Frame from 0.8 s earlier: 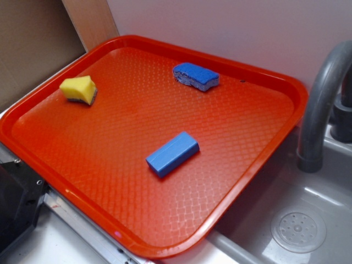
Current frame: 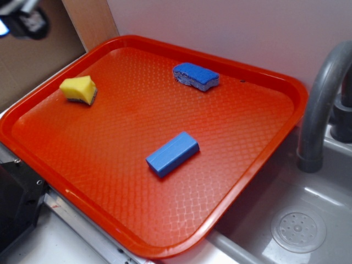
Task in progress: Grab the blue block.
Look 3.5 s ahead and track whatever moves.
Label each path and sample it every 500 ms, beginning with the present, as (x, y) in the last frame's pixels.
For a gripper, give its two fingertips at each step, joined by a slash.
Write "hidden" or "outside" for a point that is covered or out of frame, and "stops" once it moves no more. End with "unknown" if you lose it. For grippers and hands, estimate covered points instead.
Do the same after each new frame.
blue block: (173, 154) (173, 154) (173, 154) (173, 154) (162, 138) (132, 98) (102, 58) (78, 26)
robot's right gripper: (12, 28)/(40, 29) (104, 62)/(133, 69) (147, 103)/(178, 120) (162, 138)/(191, 164) (166, 149)/(195, 176) (168, 151)/(189, 172) (131, 99)/(154, 117) (56, 16)/(83, 21)

